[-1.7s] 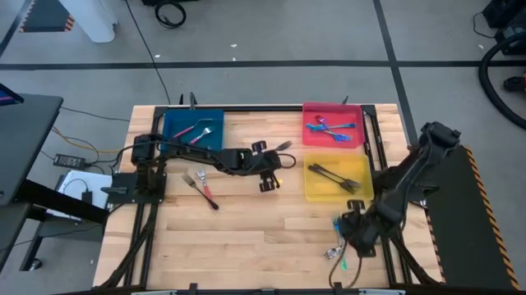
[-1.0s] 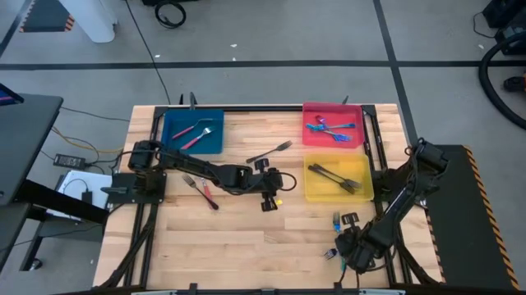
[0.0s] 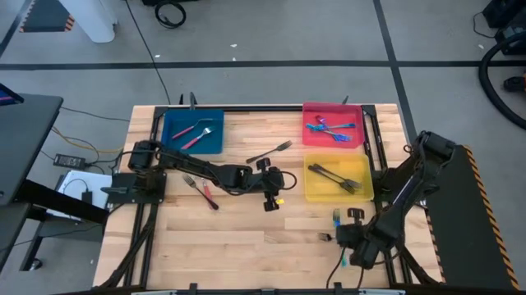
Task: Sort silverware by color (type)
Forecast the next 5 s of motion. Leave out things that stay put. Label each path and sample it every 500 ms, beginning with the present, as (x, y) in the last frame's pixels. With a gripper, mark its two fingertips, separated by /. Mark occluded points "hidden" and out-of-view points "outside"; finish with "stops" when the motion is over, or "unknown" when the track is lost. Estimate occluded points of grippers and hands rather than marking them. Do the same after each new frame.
pink-handled fork: (345, 240) (329, 203) (312, 166) (308, 159) (307, 159) (298, 154) hidden hidden (193, 128) (190, 141) (190, 141)
robot's left gripper: (282, 181)/(283, 187) (295, 168)/(297, 174) (303, 155)/(305, 161) (308, 156)/(310, 161) (308, 153)/(309, 154) (307, 152)/(307, 152) (273, 135)/(273, 136) (225, 120)/(225, 120) (200, 124)/(200, 125) (196, 127)/(198, 131) (206, 146)/(207, 151)
robot's right gripper: (346, 241)/(346, 239) (324, 191)/(325, 189) (318, 159)/(320, 157) (312, 160)/(313, 158) (310, 161)/(311, 159) (308, 164)/(309, 162) (307, 168)/(308, 166) stops

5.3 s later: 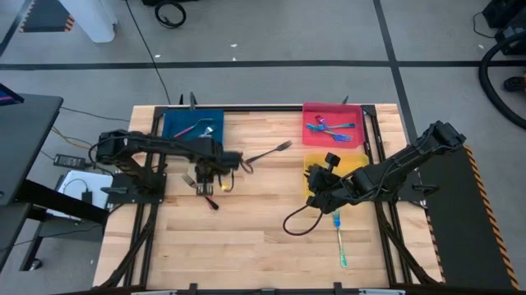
black fork: (201, 192) (201, 192) (201, 192) (201, 191) (201, 191) (201, 190) hidden (274, 165) (280, 164) (280, 161) (280, 158)
robot's left gripper: (205, 172)/(204, 178) (207, 188)/(206, 194) (195, 188)/(194, 193) (204, 190)/(203, 195) (203, 189)/(201, 194) (203, 190)/(203, 191) (234, 175)/(234, 176) (274, 164)/(274, 164) (278, 164)/(279, 165) (278, 162)/(278, 163) (279, 159)/(279, 160)
robot's right gripper: (305, 174)/(306, 171) (305, 175)/(306, 173) (304, 175)/(305, 173) (304, 175)/(305, 172) (304, 175)/(305, 172) (304, 175)/(305, 173) (296, 178)/(297, 176) (285, 182)/(286, 180) (279, 173)/(280, 170) (279, 166)/(283, 159) (276, 159)/(278, 156)

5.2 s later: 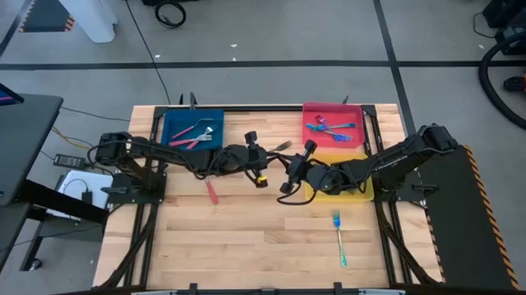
black fork: (279, 157) (302, 133) hidden hidden hidden hidden (338, 175) stops
robot's left gripper: (278, 154)/(278, 154) (270, 131)/(271, 133) (254, 104)/(257, 108) (253, 102)/(256, 107) (254, 102)/(256, 107) (254, 102)/(256, 107) (259, 111)/(260, 116) (263, 132)/(264, 137) (268, 150)/(269, 155) (270, 165)/(271, 170) (269, 170)/(270, 176)
robot's right gripper: (278, 155)/(278, 155) (300, 135)/(300, 134) (325, 144)/(325, 144) (349, 166)/(349, 166) (350, 177)/(351, 176) (346, 171)/(348, 166) (339, 188)/(343, 184) (340, 213)/(343, 210) (335, 234)/(339, 232) stops

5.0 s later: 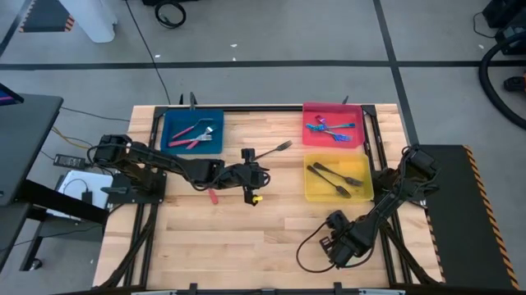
iridescent fork: hidden (330, 234) (338, 174) (345, 115) hidden hidden hidden hidden hidden (329, 116) (329, 116)
robot's left gripper: (269, 170)/(270, 176) (269, 162)/(269, 168) (264, 138)/(264, 143) (257, 135)/(258, 140) (255, 137)/(256, 142) (253, 134)/(254, 139) (252, 136)/(253, 140) (265, 144)/(266, 149) (267, 144)/(269, 149) (259, 147)/(260, 152) (246, 118)/(248, 123)
robot's right gripper: (339, 234)/(341, 233) (331, 232)/(331, 232) (330, 154)/(331, 154) (344, 112)/(344, 112) (329, 118)/(329, 117) (331, 120)/(333, 118) (330, 116)/(333, 113) (313, 123)/(316, 120) (309, 129)/(311, 126) (289, 141)/(291, 138) (273, 149)/(274, 146)

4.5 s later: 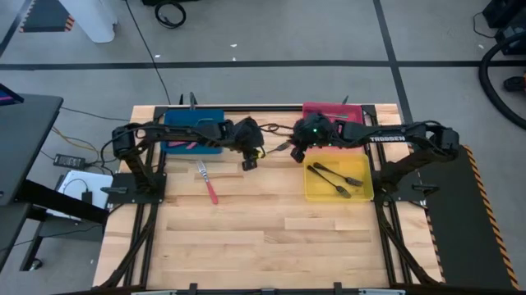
black fork: (270, 152) (270, 152) (270, 152) (270, 152) (270, 151) (272, 146) (291, 151) (310, 157) (328, 167) (334, 175) (336, 178)
robot's left gripper: (259, 147)/(260, 152) (246, 118)/(248, 123) (233, 112)/(235, 117) (234, 113)/(235, 117) (234, 112)/(236, 117) (234, 112)/(236, 117) (226, 121)/(227, 126) (221, 131)/(223, 135) (215, 152)/(216, 156) (218, 153)/(219, 158) (221, 149)/(222, 154)
robot's right gripper: (289, 141)/(291, 138) (273, 149)/(274, 146) (268, 156)/(269, 153) (266, 154)/(267, 150) (268, 154)/(269, 151) (269, 153)/(269, 153) (269, 148)/(269, 148) (303, 154)/(303, 154) (327, 168)/(327, 167) (335, 172)/(336, 171) (335, 171)/(337, 169)

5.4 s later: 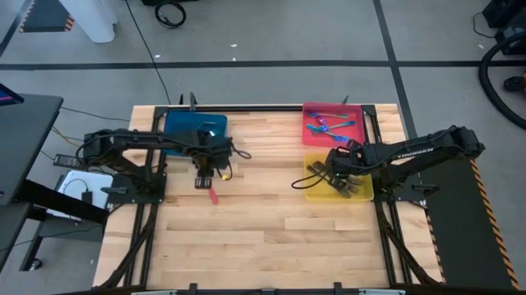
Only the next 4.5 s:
robot's left gripper: (211, 168)/(210, 173) (212, 180)/(210, 185) (205, 179)/(204, 184) (211, 176)/(213, 180) (207, 172)/(212, 175) (206, 173)/(211, 176) (209, 176)/(214, 177) (206, 179)/(211, 180) (203, 182)/(209, 183) (204, 182)/(205, 182)
robot's right gripper: (335, 166)/(336, 163) (327, 160)/(329, 157) (319, 167)/(321, 165) (314, 169)/(315, 166) (316, 176)/(318, 173) (313, 194)/(314, 191) (308, 208)/(310, 206) (310, 217)/(311, 215) stops

